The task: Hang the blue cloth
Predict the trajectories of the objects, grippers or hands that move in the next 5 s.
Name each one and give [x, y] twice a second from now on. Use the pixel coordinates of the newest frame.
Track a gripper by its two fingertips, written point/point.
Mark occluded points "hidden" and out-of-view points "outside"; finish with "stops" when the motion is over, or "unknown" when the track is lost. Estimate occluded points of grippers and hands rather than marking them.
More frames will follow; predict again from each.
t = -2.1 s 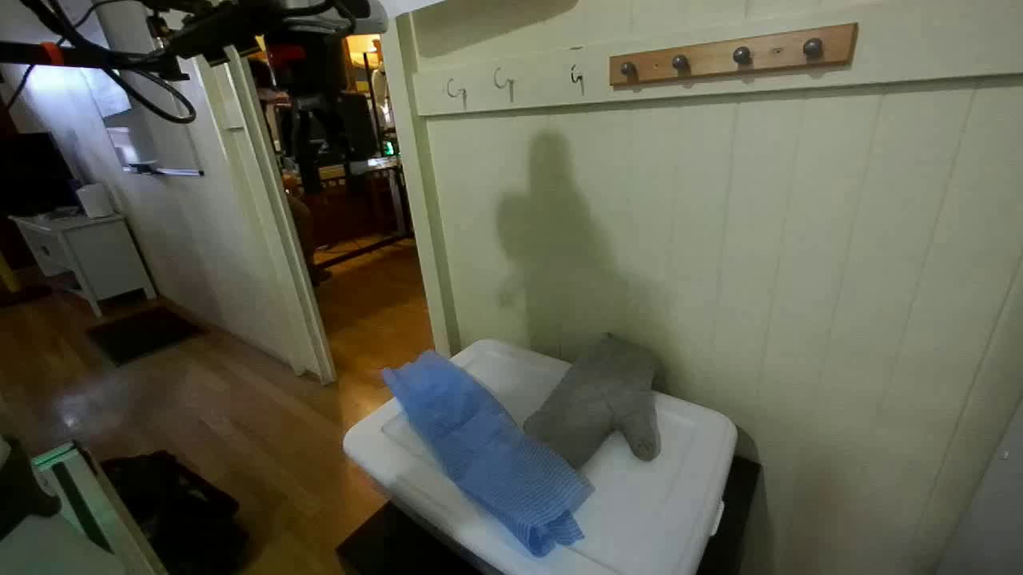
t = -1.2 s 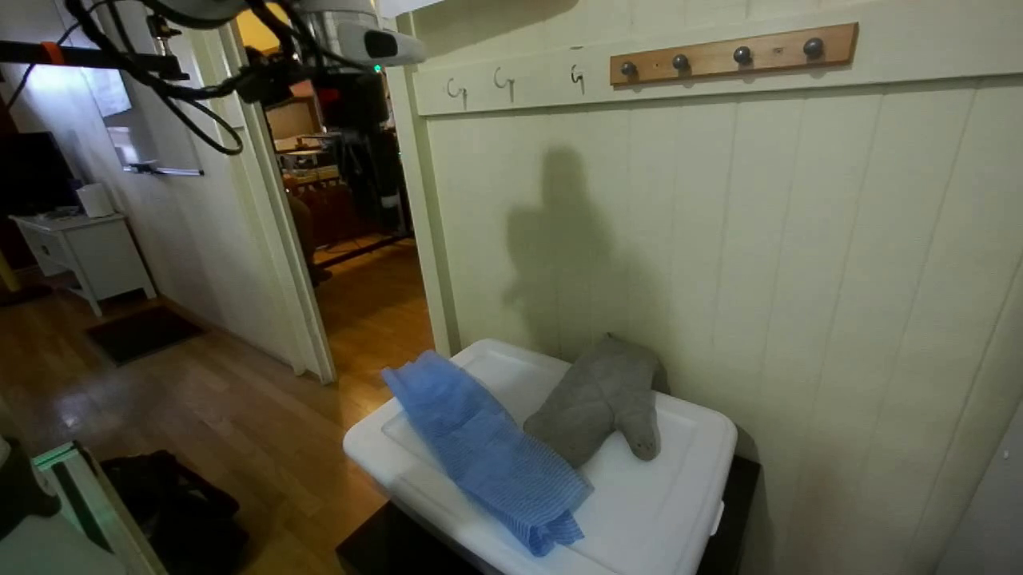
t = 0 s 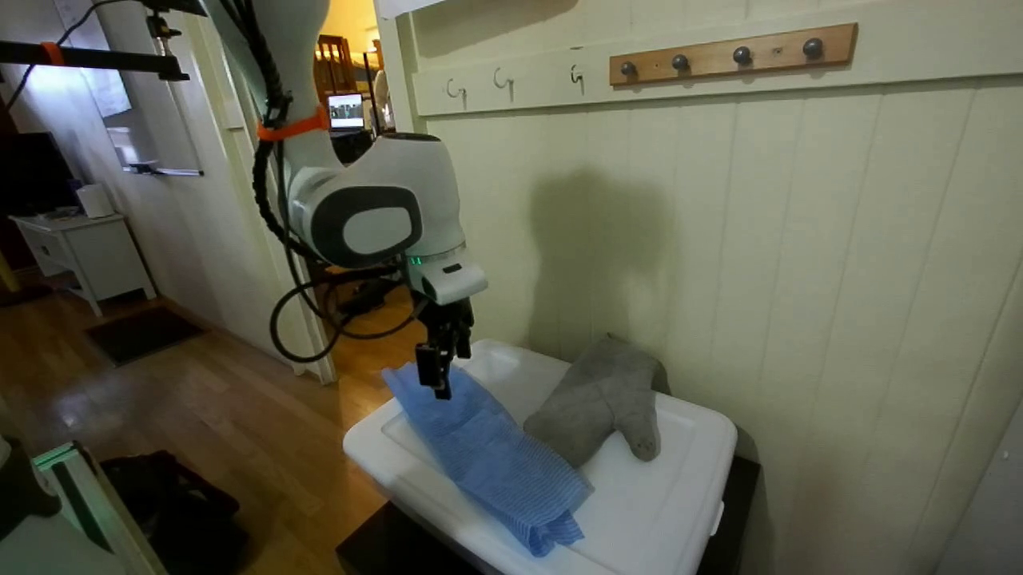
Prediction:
blue cloth: [488, 452] [488, 452] [488, 452] [488, 452] [492, 453] [495, 451] [494, 439] [485, 404] [467, 340] [469, 278] [471, 217]
gripper: [446, 394]/[463, 356] [452, 403]/[470, 366] [458, 425]/[473, 389] [462, 432]/[476, 396] [469, 446]/[483, 411] [480, 431]/[484, 417] [470, 404]/[470, 403] [465, 357]/[465, 356] [465, 297]/[465, 296] [464, 229]/[463, 229] [461, 172]/[461, 171]

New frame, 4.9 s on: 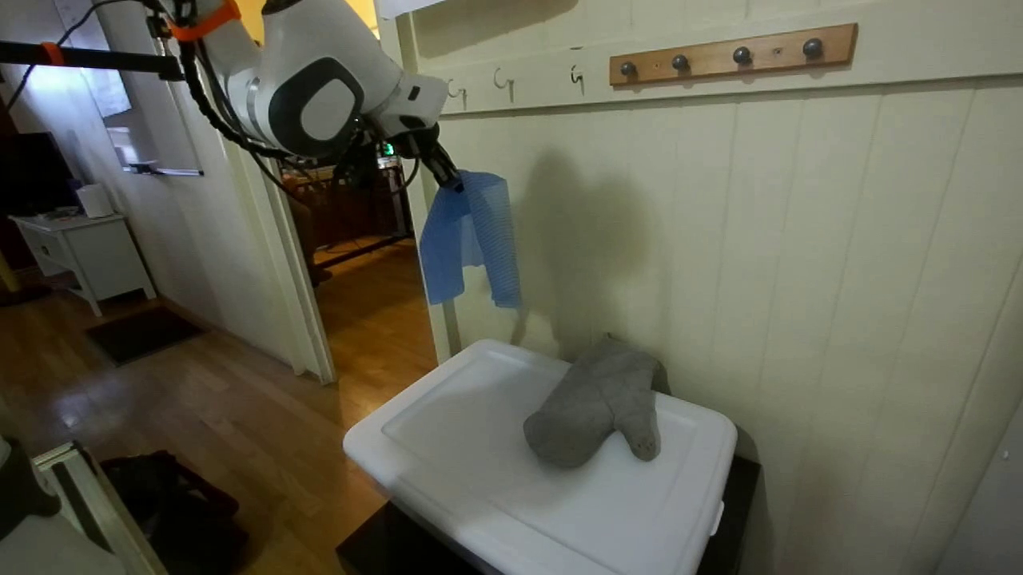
blue cloth: [470, 233] [473, 180] [473, 161] [469, 126] [473, 97] [482, 85] [496, 83] [484, 91] [490, 96] [499, 98] [497, 100]
gripper: [462, 188]/[462, 187] [459, 122]/[459, 122] [461, 106]/[460, 105] [454, 75]/[453, 75] [454, 45]/[454, 44] [469, 28]/[468, 28] [502, 30]/[501, 29] [467, 38]/[466, 38] [477, 45]/[476, 45] [500, 42]/[499, 42] [472, 43]/[471, 43]

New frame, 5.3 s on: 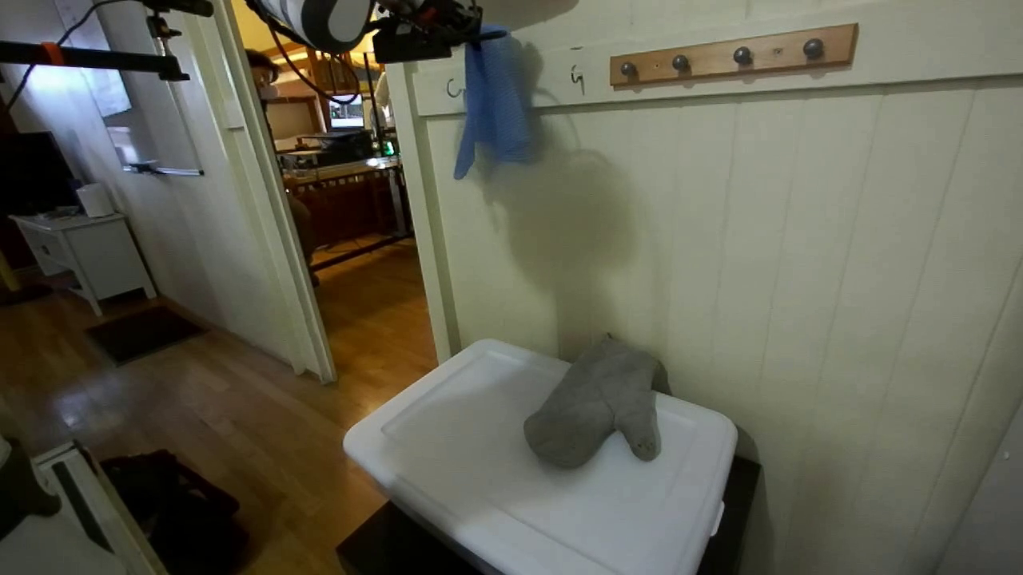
blue cloth: [496, 101] [492, 111] [501, 106] [500, 113] [500, 118] [502, 123] [506, 134] [508, 144] stops
gripper: [480, 46]/[479, 46] [507, 73]/[506, 73] [493, 44]/[493, 44] [490, 51]/[489, 51] [492, 70]/[492, 71] [495, 69]/[476, 72] [492, 86]/[455, 89] [496, 96]/[459, 96] [490, 95]/[454, 95] [494, 95]/[460, 99] [498, 101]/[465, 112]

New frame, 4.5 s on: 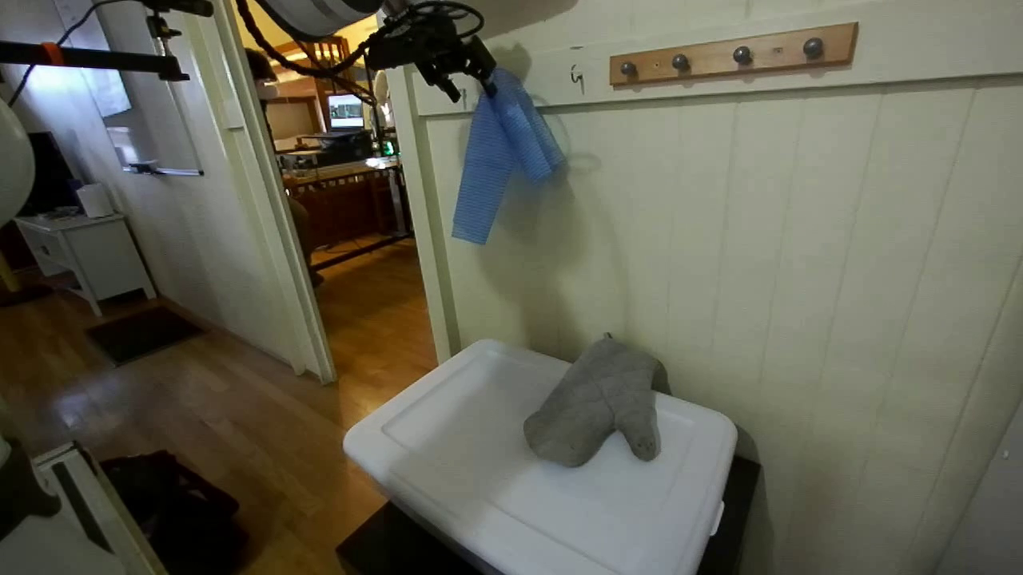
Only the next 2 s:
gripper: [495, 95]/[461, 100] [497, 101]/[465, 112] [488, 87]/[457, 99] [470, 73]/[440, 84] [460, 85]/[432, 92]

